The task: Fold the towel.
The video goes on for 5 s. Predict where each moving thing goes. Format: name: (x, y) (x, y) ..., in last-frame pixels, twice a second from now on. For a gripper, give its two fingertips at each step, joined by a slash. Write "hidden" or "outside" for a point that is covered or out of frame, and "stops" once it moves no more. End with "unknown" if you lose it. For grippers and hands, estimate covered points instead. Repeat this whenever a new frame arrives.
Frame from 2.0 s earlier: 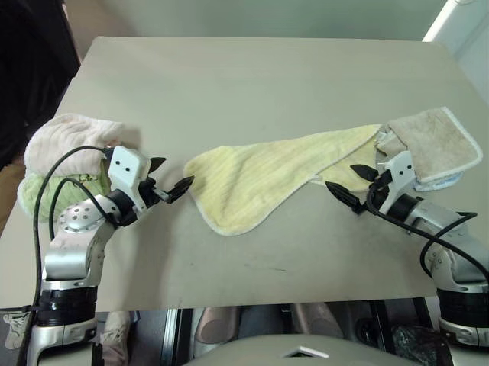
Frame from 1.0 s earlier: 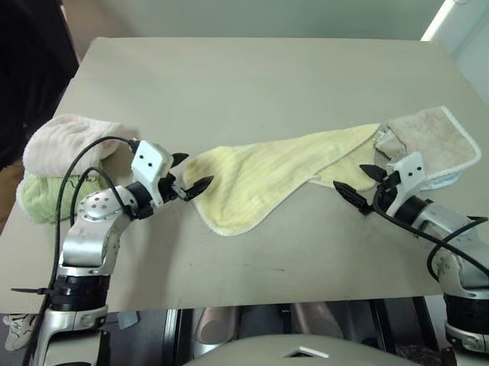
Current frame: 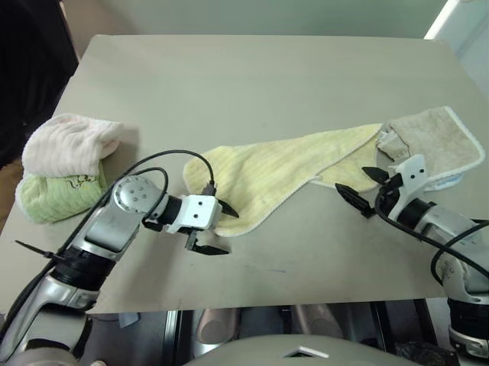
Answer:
yellow towel: (275, 174) (277, 174) (271, 175) (270, 172) (272, 173) (270, 153) (267, 127) (256, 54) (258, 137) (256, 185) (241, 175)
left gripper: (239, 217)/(229, 253) (241, 225)/(238, 234) (209, 221)/(209, 226) (206, 217)/(206, 223) (208, 217)/(207, 223) (189, 149)/(191, 155) (166, 65)/(172, 69) (111, 0)/(113, 2) (136, 121)/(143, 126) (122, 169)/(129, 175) (136, 143)/(142, 148)
right gripper: (335, 183)/(362, 168) (338, 181)/(364, 165) (352, 158)/(384, 137) (363, 158)/(386, 125) (359, 159)/(367, 125) (368, 137)/(371, 114) (377, 109)/(376, 100) (410, 30)/(412, 20) (380, 158)/(387, 151) (374, 219)/(380, 211) (357, 162)/(361, 155)

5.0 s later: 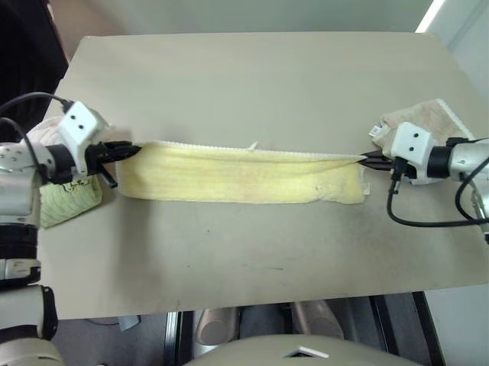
yellow towel: (241, 175) (247, 179) (248, 177) (248, 177) (248, 177) (248, 177) (252, 177) (264, 177) (292, 174) (268, 177) (258, 177)
left gripper: (136, 143)/(142, 148) (151, 159)/(157, 166) (133, 137)/(157, 162) (147, 132)/(170, 157) (164, 119)/(188, 149) (194, 138)/(212, 169) (213, 149)/(228, 182) (221, 155)/(235, 187) (228, 160)/(241, 193) (231, 162)/(244, 195) (233, 164)/(247, 196)
right gripper: (357, 162)/(361, 155) (351, 164)/(355, 158) (358, 160)/(372, 130) (371, 175)/(394, 152) (350, 196)/(352, 188) (346, 199)/(342, 185) (351, 197)/(345, 175) (367, 192)/(363, 182) (394, 167)/(393, 162) (338, 158)/(342, 155) (284, 180)/(288, 176)

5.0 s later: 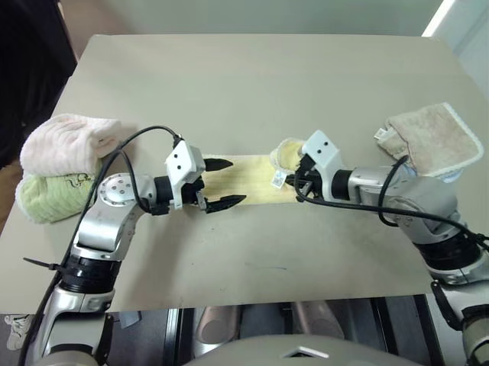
yellow towel: (258, 177) (256, 177) (256, 177) (256, 177) (256, 177) (256, 177) (261, 178) (259, 179) (245, 176) (270, 178) (272, 181)
left gripper: (233, 164)/(247, 196) (234, 165)/(247, 197) (228, 169)/(244, 198) (206, 186)/(228, 198) (194, 203)/(202, 202) (190, 201)/(193, 194) (193, 191)/(200, 176) (195, 188)/(198, 183) (188, 162)/(191, 159) (273, 167)/(278, 171) (292, 183)/(302, 198)
right gripper: (284, 180)/(288, 176) (274, 188)/(291, 169) (298, 155)/(304, 150) (290, 161)/(294, 158) (293, 138)/(297, 136) (289, 132)/(293, 130) (289, 178)/(292, 175) (292, 172)/(295, 169) (302, 174)/(305, 172) (328, 171)/(332, 169) (341, 171)/(344, 170)

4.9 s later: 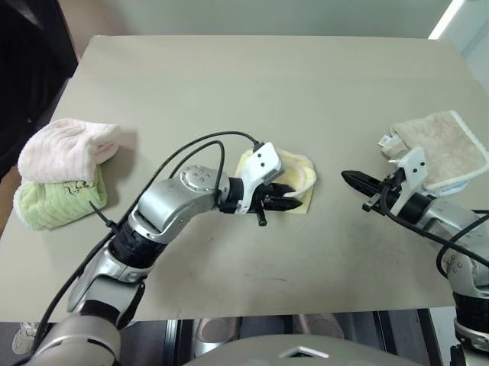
left gripper: (296, 191)/(303, 204) (278, 151)/(299, 175) (262, 156)/(267, 161) (268, 182)/(271, 185) (243, 143)/(246, 144) (232, 153)/(235, 155) (229, 157)/(233, 159) (230, 160)/(233, 161) (231, 161)/(241, 167) (226, 152)/(243, 159) (223, 146)/(242, 153)
right gripper: (342, 173)/(345, 172) (337, 165)/(341, 162) (286, 162)/(290, 160) (280, 186)/(283, 184) (309, 165)/(313, 163) (301, 174)/(320, 162) (301, 175)/(323, 163) (301, 174)/(322, 165) (303, 172)/(324, 165) (300, 174)/(321, 170) (292, 176)/(306, 181)

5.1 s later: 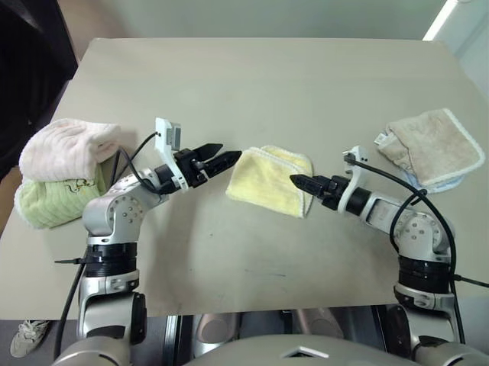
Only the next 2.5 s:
yellow towel: (272, 181) (309, 158) (347, 134) (408, 108) (420, 123) (427, 132)
left gripper: (223, 145)/(242, 152) (224, 146)/(243, 152) (225, 147)/(244, 153) (228, 149)/(247, 155) (234, 151)/(252, 157) (238, 150)/(257, 156)
right gripper: (290, 177)/(303, 183) (327, 151)/(336, 157) (363, 126)/(369, 131) (432, 100)/(436, 107) (454, 115)/(459, 126) (483, 111)/(487, 127)

